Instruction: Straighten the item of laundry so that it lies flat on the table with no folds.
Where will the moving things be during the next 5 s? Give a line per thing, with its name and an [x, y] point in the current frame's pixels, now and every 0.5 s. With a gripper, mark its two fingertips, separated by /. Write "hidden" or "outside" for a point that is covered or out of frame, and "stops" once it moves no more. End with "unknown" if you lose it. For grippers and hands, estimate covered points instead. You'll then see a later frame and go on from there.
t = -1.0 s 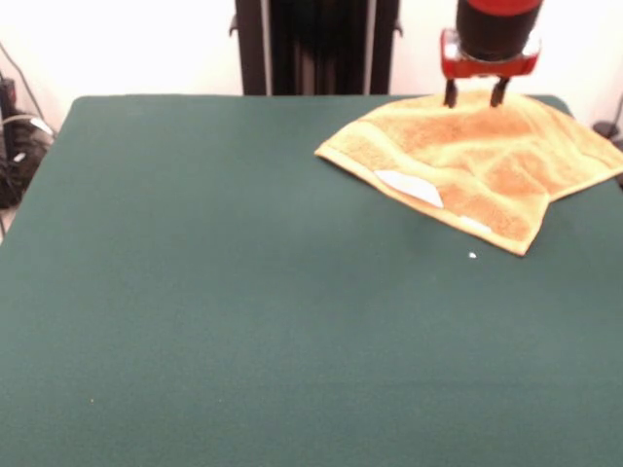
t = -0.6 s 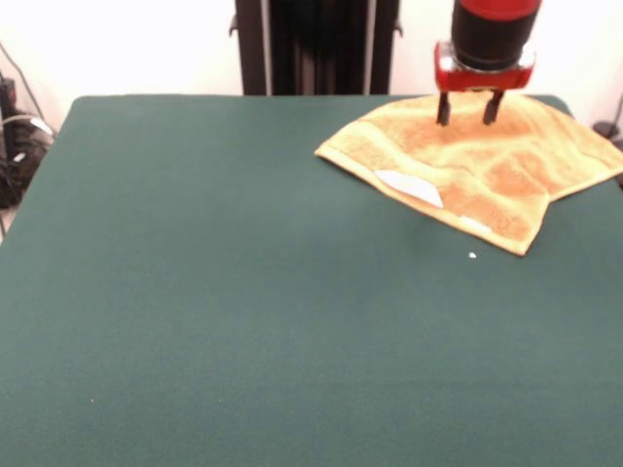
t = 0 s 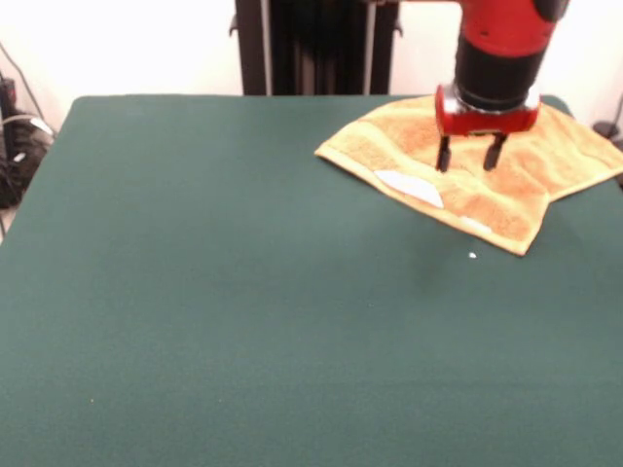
orange towel: [475, 160] [475, 160] [475, 160] [477, 161] [478, 161] [478, 161] [478, 161] [478, 163] [475, 180] [470, 204] [464, 226]
gripper: [488, 170]/[454, 171] [515, 205]/[480, 207] [543, 234]/[509, 237] [546, 239]/[511, 241] [531, 241]/[510, 242] [516, 243]/[516, 243] [516, 244]/[516, 244] [515, 245]/[515, 245] [504, 261]/[504, 261] [485, 303]/[485, 303] [455, 336]/[455, 336]

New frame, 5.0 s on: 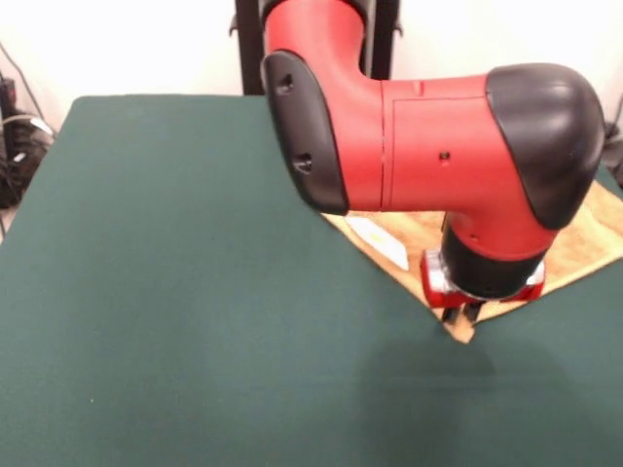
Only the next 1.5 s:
orange towel: [465, 224] [458, 243] [455, 254] [455, 255]
gripper: [452, 339]/[452, 339] [441, 355]/[441, 355] [464, 359]/[422, 366] [465, 358]/[423, 365]

